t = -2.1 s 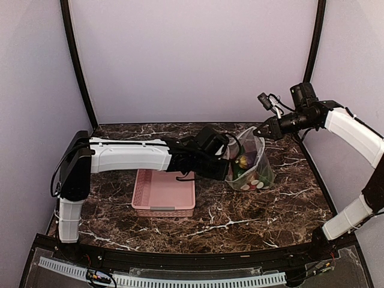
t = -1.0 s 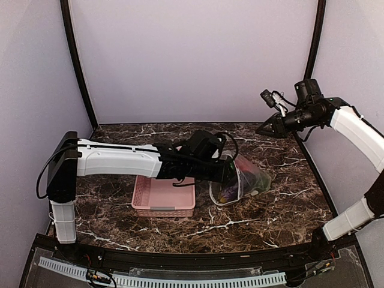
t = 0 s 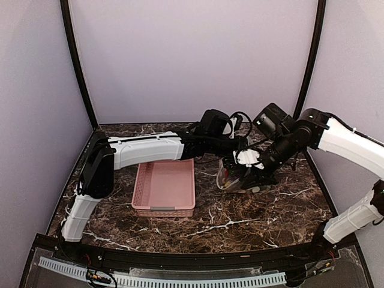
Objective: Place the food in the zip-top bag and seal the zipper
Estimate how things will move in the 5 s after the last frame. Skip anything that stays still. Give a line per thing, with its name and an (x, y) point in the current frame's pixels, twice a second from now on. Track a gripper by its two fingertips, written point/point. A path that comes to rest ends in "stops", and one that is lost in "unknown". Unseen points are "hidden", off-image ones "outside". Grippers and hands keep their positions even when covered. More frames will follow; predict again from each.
polka-dot zip-top bag of food: (241, 175) (242, 174) (242, 174) (245, 181) (243, 192) (242, 191) (242, 192) (242, 191) (241, 180) (238, 164) (238, 164)
robot's left gripper: (246, 151)/(254, 150) (247, 145)/(255, 144) (246, 147)/(254, 146) (232, 150)/(245, 151) (207, 139)/(222, 152) (216, 145)/(233, 148) (220, 152)/(235, 153) (223, 164)/(230, 164) (214, 150)/(215, 150) (215, 148)/(215, 147) (217, 143)/(217, 143)
robot's right gripper: (243, 188)/(241, 181) (233, 187)/(232, 177) (236, 184)/(236, 182) (244, 168)/(244, 167) (250, 174)/(250, 173) (248, 171)/(248, 170) (246, 172)/(246, 171) (244, 174)/(244, 174) (260, 156)/(260, 156) (255, 165)/(256, 153) (229, 172)/(230, 160)

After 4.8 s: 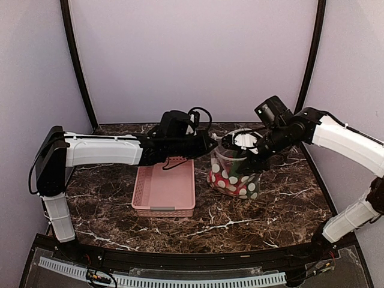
polka-dot zip-top bag of food: (238, 164) (238, 164) (237, 176) (239, 205) (239, 206) (239, 206) (239, 204) (238, 193) (233, 175) stops
robot's left gripper: (216, 144)/(216, 144) (217, 143)/(219, 142) (193, 139)/(207, 144) (213, 161)/(219, 166) (223, 166)/(226, 168) (226, 172)/(226, 172) (227, 171)/(227, 171) (227, 160)/(227, 160) (225, 144)/(225, 145) (223, 146)/(224, 147) (222, 150)/(225, 153)
robot's right gripper: (237, 172)/(237, 158) (227, 162)/(227, 160) (241, 166)/(241, 166) (245, 177)/(245, 177) (244, 179)/(244, 179) (242, 179)/(242, 178) (243, 178)/(243, 177) (245, 173)/(244, 159) (235, 168)/(234, 157) (232, 158)/(232, 157) (232, 159)/(233, 159)

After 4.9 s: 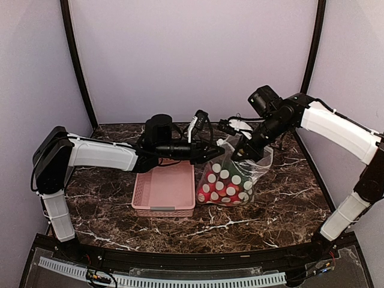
robot's right gripper: (233, 159)/(233, 159) (232, 160)/(232, 159) (231, 160)/(231, 160) (231, 160)/(231, 160) (232, 161)/(232, 161) (232, 161)/(232, 161) (232, 161)/(232, 161) (232, 162)/(232, 161) (237, 152)/(238, 149) (224, 148)/(224, 139) (217, 150)/(217, 145)

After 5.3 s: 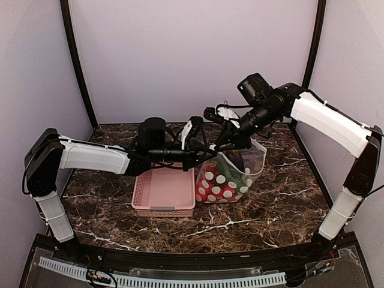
polka-dot zip-top bag of food: (229, 171) (229, 171) (228, 170) (227, 169) (227, 167) (227, 166) (227, 166) (234, 159) (242, 156) (242, 162) (242, 164)
robot's left gripper: (216, 154)/(216, 154) (216, 152)/(216, 152) (212, 152)/(213, 152) (206, 149)/(206, 149) (202, 148)/(202, 148) (200, 148)/(201, 148) (200, 148)/(201, 148) (210, 139)/(210, 139) (214, 138)/(216, 140) (198, 130)/(204, 136) (151, 127)/(171, 134)
robot's right gripper: (216, 150)/(216, 145) (214, 148)/(214, 144) (215, 147)/(215, 146) (229, 144)/(229, 142) (248, 142)/(248, 141) (259, 142)/(260, 141) (265, 142)/(265, 140) (273, 139)/(274, 138) (276, 143)/(278, 139) (275, 130)/(281, 119) (273, 121)/(288, 115)

